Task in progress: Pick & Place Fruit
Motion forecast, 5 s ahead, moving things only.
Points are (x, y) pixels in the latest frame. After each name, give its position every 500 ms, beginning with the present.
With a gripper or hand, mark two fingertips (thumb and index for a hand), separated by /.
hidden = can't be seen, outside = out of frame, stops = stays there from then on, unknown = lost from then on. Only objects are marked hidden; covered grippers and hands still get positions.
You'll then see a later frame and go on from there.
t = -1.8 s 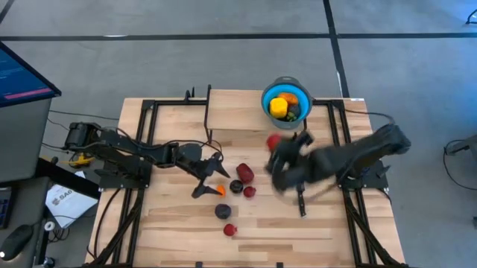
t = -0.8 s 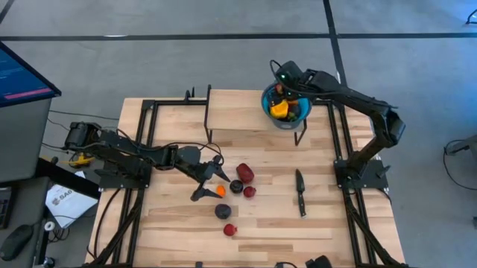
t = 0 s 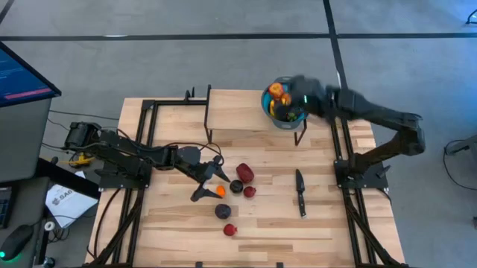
small round red fruit: (250, 192) (250, 192) (249, 192) (249, 192) (249, 195) (258, 187) hidden hidden hidden (300, 99) (300, 99)
robot's right gripper: (271, 100)/(286, 90) (252, 195)/(260, 178) (255, 201)/(261, 188) (247, 198)/(250, 186) (246, 203)/(249, 192) (248, 207)/(250, 199) (280, 133)/(282, 123) (295, 101)/(292, 92) (296, 99)/(292, 88) (293, 103)/(294, 90) (278, 166)/(285, 153)

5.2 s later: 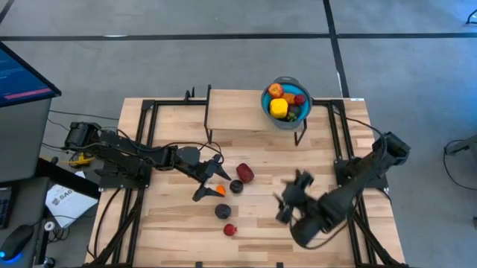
oblong dark red fruit: (245, 173) (245, 173) (245, 173) (245, 173) (245, 173) (244, 172) (244, 171) (245, 172) (252, 177) (275, 148) (300, 108)
passer-by's hand: outside outside outside outside outside outside (73, 33)/(75, 44) (128, 27)/(127, 36) (170, 23)/(167, 33) (223, 21)/(219, 31) (283, 16)/(279, 24)
robot's left gripper: (231, 181)/(224, 196) (231, 181)/(225, 196) (231, 181)/(224, 197) (231, 179)/(225, 194) (224, 162)/(222, 176) (230, 165)/(229, 174) (236, 167)/(236, 173) (236, 168)/(236, 173) (226, 162)/(226, 170) (216, 162)/(215, 170) (216, 162)/(215, 170)
robot's right gripper: (272, 192)/(280, 181) (248, 206)/(251, 194) (245, 193)/(248, 180) (251, 186)/(258, 175) (243, 183)/(251, 174) (243, 181)/(250, 171) (242, 178)/(249, 168) (240, 178)/(250, 166) (247, 185)/(253, 176) (276, 148)/(286, 139) (299, 115)/(310, 108)

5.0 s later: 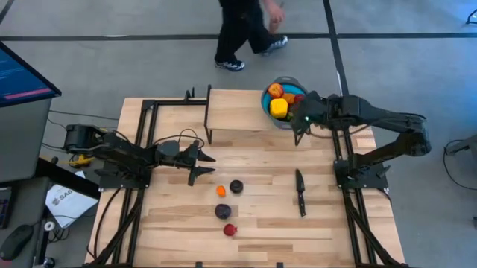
round black fruit: (236, 187) (236, 187) (236, 187) (236, 187) (236, 187) (233, 186) (230, 185) (230, 179) (228, 172) (223, 172) (223, 174)
passer-by's hand: (283, 16)/(279, 24) (316, 15)/(310, 23) (373, 18)/(366, 25) (428, 4)/(419, 8) (449, 2)/(442, 7) outside outside outside outside outside outside
robot's left gripper: (216, 162)/(215, 170) (216, 162)/(215, 170) (216, 162)/(215, 170) (216, 167)/(215, 175) (216, 166)/(215, 174) (216, 166)/(215, 174) (216, 166)/(215, 174) (213, 187)/(209, 197) (219, 185)/(219, 199) (228, 175)/(231, 188) (227, 163)/(231, 175)
robot's right gripper: (299, 115)/(310, 108) (294, 112)/(308, 102) (284, 112)/(298, 100) (254, 187)/(261, 171) (242, 197)/(246, 183) (232, 192)/(235, 178) (230, 190)/(232, 179) (226, 186)/(227, 177) (229, 178)/(227, 170) (225, 177)/(222, 168) (225, 177)/(222, 168)

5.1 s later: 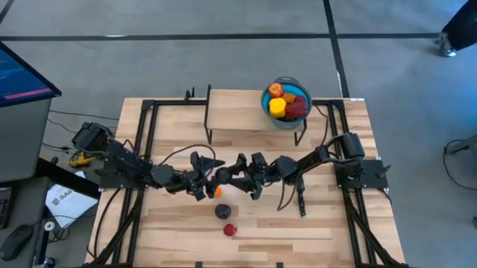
round black fruit: (223, 175) (222, 171) (222, 170) (221, 170) (219, 168) (231, 152) (251, 126) (271, 101) stops
robot's left gripper: (226, 162)/(231, 175) (225, 164)/(230, 177) (224, 162)/(230, 175) (224, 165)/(228, 177) (221, 162)/(226, 174) (236, 155)/(238, 170) (270, 105)/(274, 119) (272, 94)/(276, 107) (271, 92)/(277, 109) (246, 106)/(247, 126) (200, 163)/(196, 180)
robot's right gripper: (226, 178)/(222, 169) (225, 176)/(222, 167) (225, 174)/(222, 165) (224, 182)/(220, 171) (222, 187)/(219, 175) (234, 183)/(240, 172) (258, 183)/(268, 173) (249, 185)/(259, 175) (248, 184)/(258, 174) (243, 187)/(252, 177) (227, 202)/(231, 187)

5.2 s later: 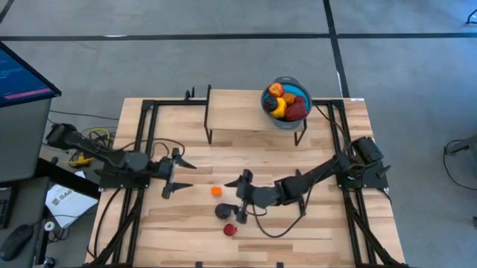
small orange fruit: (216, 191) (216, 191) (216, 191) hidden hidden hidden hidden (282, 117) (283, 108) (284, 98) (289, 99)
robot's right gripper: (221, 204)/(225, 187) (215, 216)/(218, 198) (214, 210)/(217, 193) (211, 199)/(214, 186) (213, 195)/(214, 189) (221, 191)/(222, 187) (245, 178)/(246, 174) (279, 117)/(283, 115) (290, 93)/(294, 92) (285, 93)/(296, 92) (257, 139)/(266, 127)

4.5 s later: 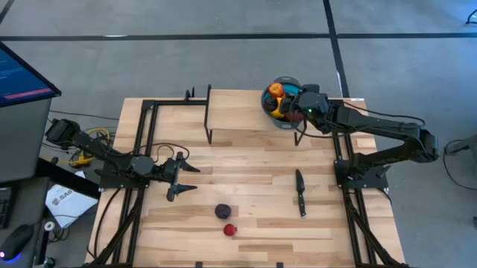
dark purple plum: (223, 211) (223, 211) (223, 211) hidden hidden hidden hidden hidden hidden hidden (270, 130)
robot's right gripper: (285, 93)/(296, 92) (257, 139)/(266, 127) (233, 206)/(237, 190) (227, 216)/(224, 201) (226, 221)/(218, 207) (225, 220)/(214, 204) (225, 216)/(218, 203) (228, 212)/(225, 199) (232, 203)/(231, 189) (242, 198)/(243, 185) (264, 137)/(276, 127)

